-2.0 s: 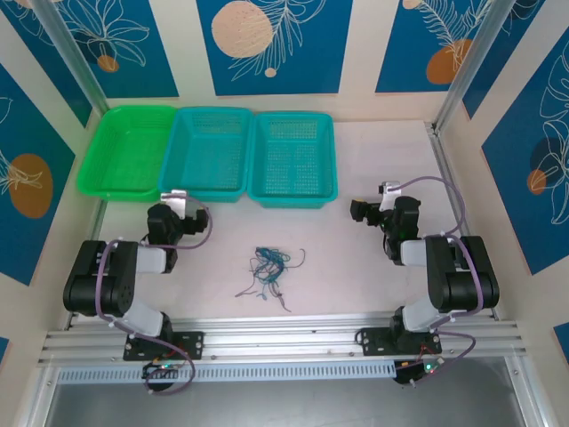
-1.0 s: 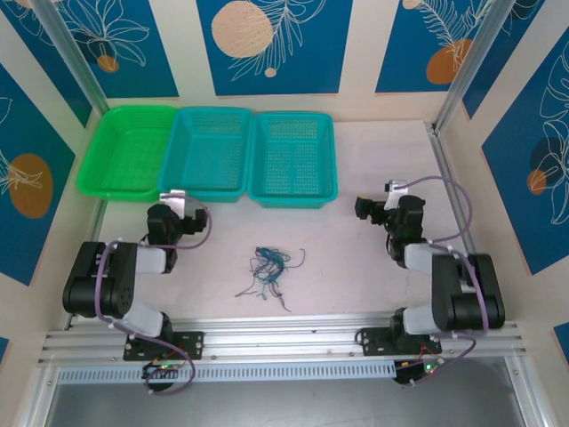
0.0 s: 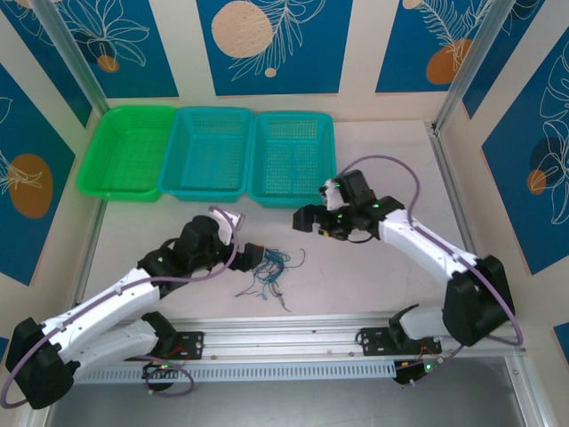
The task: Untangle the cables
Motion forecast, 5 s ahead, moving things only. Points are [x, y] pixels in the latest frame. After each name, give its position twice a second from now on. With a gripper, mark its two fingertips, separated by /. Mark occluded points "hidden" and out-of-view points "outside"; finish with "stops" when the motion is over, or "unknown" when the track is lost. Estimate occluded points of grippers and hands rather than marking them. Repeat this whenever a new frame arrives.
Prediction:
thin dark cable: [263, 272] [263, 272] [273, 259] [290, 248] [285, 255] [281, 259] [280, 249] [308, 251] [302, 254] [280, 255] [276, 254]
thin dark purple cable: [276, 277] [276, 277] [291, 268] [317, 255] [308, 248] [302, 243] [313, 245] [343, 247] [335, 245] [306, 239] [302, 240]
thin blue cable: [269, 265] [269, 265] [285, 257] [313, 245] [305, 240] [300, 237] [310, 241] [347, 246] [337, 246] [309, 239] [305, 239]
thin teal cable: [272, 264] [272, 264] [289, 257] [316, 248] [307, 245] [303, 243] [314, 250] [350, 254] [339, 254] [310, 247] [307, 248]
robot's left gripper: [233, 234]/[260, 247] [244, 279]/[256, 283] [233, 279]/[233, 279] [226, 272]/[228, 272] [239, 238]/[252, 245] [275, 248]/[281, 250] [273, 241]/[273, 241] [217, 226]/[217, 226] [256, 237]/[264, 242] [289, 238]/[296, 243] [286, 231]/[286, 231]
robot's right gripper: [299, 223]/[326, 230] [270, 249]/[284, 251] [293, 239]/[294, 239] [323, 229]/[324, 229] [306, 221]/[307, 221] [303, 222]/[304, 222] [310, 223]/[312, 223] [367, 236]/[369, 237] [345, 235]/[346, 235] [320, 225]/[321, 226] [326, 225]/[328, 225]

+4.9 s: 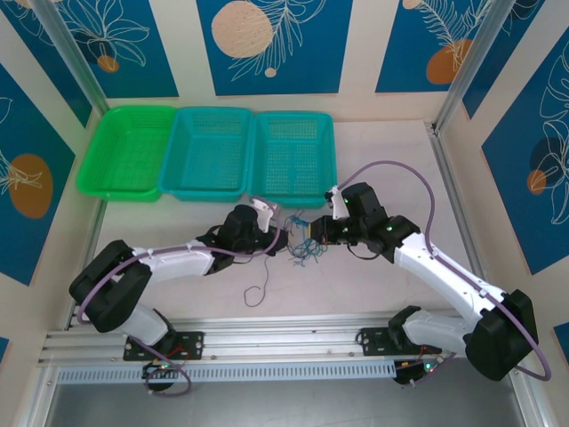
thin dark cable: [278, 255] [267, 247] [256, 254] [246, 260] [290, 246] [307, 229] [292, 221] [285, 226] [283, 233] [305, 213] [293, 225]
thin dark purple cable: [301, 240] [304, 238] [288, 242] [273, 247] [322, 238] [335, 233] [313, 229] [304, 232] [302, 238] [340, 216] [329, 238]
thin blue cable: [305, 239] [306, 240] [290, 243] [275, 245] [330, 237] [341, 227] [315, 218] [301, 220] [294, 226] [345, 202] [333, 226]
thin teal cable: [307, 248] [309, 249] [294, 251] [279, 252] [334, 244] [346, 234] [319, 222] [305, 220] [299, 225] [347, 204] [335, 230]
robot's left gripper: [291, 234]/[291, 234] [258, 223]/[258, 223] [244, 234]/[244, 234] [243, 234]/[243, 234] [224, 236]/[224, 236] [226, 239]/[229, 240] [250, 228]/[264, 241] [266, 230]/[283, 248] [268, 210]/[284, 222] [261, 216]/[261, 216] [246, 221]/[246, 221]
robot's right gripper: [317, 227]/[318, 227] [361, 224]/[366, 228] [311, 236]/[327, 239] [260, 246]/[271, 247] [322, 228]/[323, 229] [351, 230]/[352, 231] [323, 214]/[325, 214] [318, 218]/[319, 218] [311, 229]/[312, 228] [359, 206]/[361, 206] [361, 224]/[362, 224]

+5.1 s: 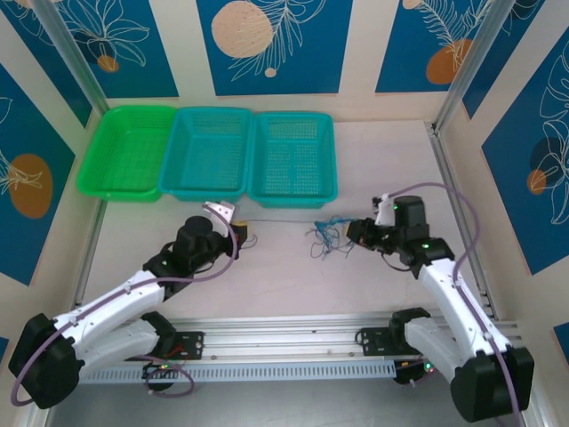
thin dark cable: [292, 226] [276, 249] [276, 251] [272, 250] [264, 238] [267, 239] [254, 251] [251, 217] [219, 153] [134, 122] [117, 130]
thin dark purple cable: [328, 241] [306, 254] [306, 253] [307, 253] [307, 245] [351, 242] [372, 229] [357, 256] [344, 273] [340, 272] [338, 271]
thin blue cable: [332, 230] [298, 262] [298, 261] [297, 259] [298, 241] [356, 238] [378, 226] [363, 238] [353, 247] stops
thin teal cable: [333, 233] [305, 264] [305, 264] [306, 263] [301, 248] [359, 248] [379, 238] [367, 254] [359, 265] stops
robot's left gripper: [245, 223]/[245, 223] [253, 234]/[253, 234] [250, 235]/[250, 235] [247, 234]/[247, 234] [220, 239]/[220, 239] [210, 235]/[210, 235] [196, 237]/[196, 237] [227, 192]/[227, 192] [197, 83]/[197, 83] [104, 44]/[104, 44] [108, 86]/[108, 86]
robot's right gripper: [352, 229]/[354, 230] [326, 232]/[338, 235] [306, 232]/[324, 236] [292, 237]/[309, 244] [334, 225]/[335, 225] [398, 213]/[399, 214] [433, 210]/[433, 211] [359, 229]/[359, 229] stops

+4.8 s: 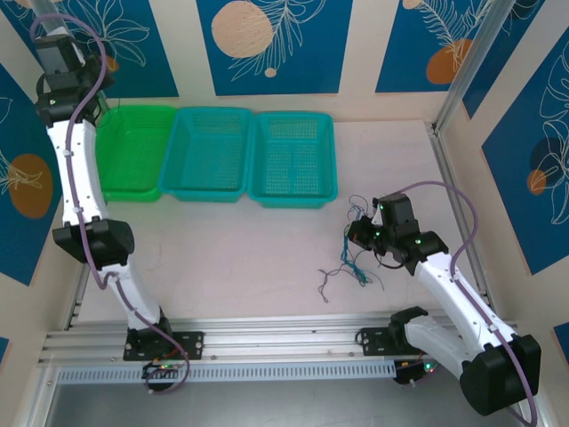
thin dark cable: [109, 123] [131, 145] [144, 158] stops
thin dark purple cable: [339, 271] [338, 271] [337, 270] [331, 270] [318, 265] [313, 260] [308, 252] [292, 253] [284, 257] [282, 257] [270, 247]
thin blue cable: [352, 245] [352, 244] [351, 243] [345, 242] [334, 236] [330, 233] [348, 226] [352, 240] [342, 253] [337, 254] [368, 242]
thin teal cable: [357, 262] [356, 261] [355, 261] [348, 259] [335, 253] [331, 249] [337, 238] [333, 247] [323, 258] [322, 259] [358, 246]
robot's left gripper: [93, 70]/[93, 70] [132, 139]/[135, 137] [113, 152]/[132, 137] [196, 144]/[213, 136] [284, 228]/[298, 241] [292, 258]/[305, 272] [291, 263]/[291, 263] [249, 246]/[249, 246] [251, 248]/[251, 248] [250, 247]/[250, 247] [210, 247]/[210, 247]
robot's right gripper: [357, 230]/[358, 231] [359, 228]/[359, 228] [360, 228]/[360, 229] [352, 228]/[352, 228] [340, 221]/[341, 221] [339, 213]/[339, 213] [363, 212]/[363, 213] [385, 230]/[386, 231] [350, 229]/[360, 237] [309, 247]/[319, 248] [359, 232]/[360, 232]

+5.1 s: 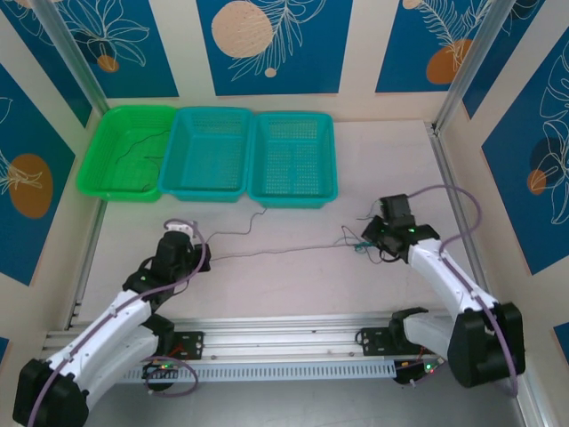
thin dark purple cable: [267, 245] [288, 244] [318, 253] [322, 250] [326, 248] [320, 235] [290, 248] [284, 250] [278, 252] [270, 249] [249, 250]
thin blue cable: [376, 238] [362, 243] [348, 240] [338, 236] [346, 238] [363, 235] [342, 227] [339, 230] [337, 233] [341, 222] [327, 240]
thin teal cable: [367, 243] [355, 244] [344, 238] [335, 231] [343, 233] [359, 233] [338, 238] [333, 239] [328, 239] [330, 229] [309, 241]
robot's left gripper: [204, 247]/[204, 247] [202, 248]/[217, 247] [265, 235]/[276, 244] [312, 227]/[322, 249] [338, 254]/[340, 262] [293, 220]/[293, 220] [262, 242]/[262, 243] [256, 245]/[256, 245] [249, 247]/[249, 247] [232, 251]/[232, 251] [206, 250]/[206, 250]
robot's right gripper: [380, 234]/[381, 234] [361, 235]/[362, 236] [350, 218]/[351, 219] [346, 213]/[346, 213] [351, 213]/[351, 213] [386, 230]/[386, 230] [365, 228]/[378, 237] [351, 219]/[367, 227] [344, 236]/[354, 240] [355, 225]/[356, 226] [412, 229]/[413, 230]

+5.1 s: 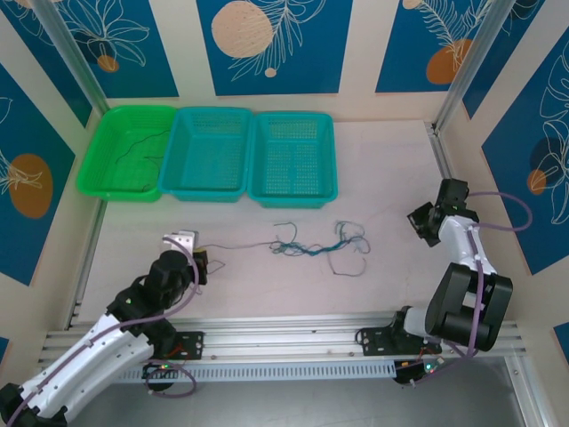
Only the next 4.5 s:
thin dark purple cable: [244, 250] [241, 251] [239, 251] [239, 251] [240, 251] [242, 250] [244, 249] [258, 254] [244, 251] [230, 248]
thin blue cable: [323, 245] [317, 247] [311, 249] [308, 250] [308, 249] [308, 249] [281, 253] [284, 262] [280, 260] [276, 259]
thin teal cable: [303, 245] [297, 246] [291, 248] [296, 249] [308, 249] [321, 250] [300, 256] [309, 276] [300, 273] [292, 271]
robot's left gripper: [201, 250]/[201, 250] [212, 251]/[212, 251] [215, 250]/[215, 250] [206, 248]/[206, 248] [206, 248]/[207, 248] [207, 249]/[207, 249] [240, 244]/[240, 244] [254, 246]/[254, 246] [233, 237]/[233, 237] [202, 234]/[203, 234]
robot's right gripper: [424, 228]/[425, 229] [324, 225]/[337, 228] [270, 240]/[285, 239] [330, 232]/[331, 232] [388, 225]/[389, 226] [395, 239]/[396, 240] [355, 234]/[364, 240] [329, 235]/[353, 237] [300, 268]/[319, 264] [304, 268]/[313, 265]

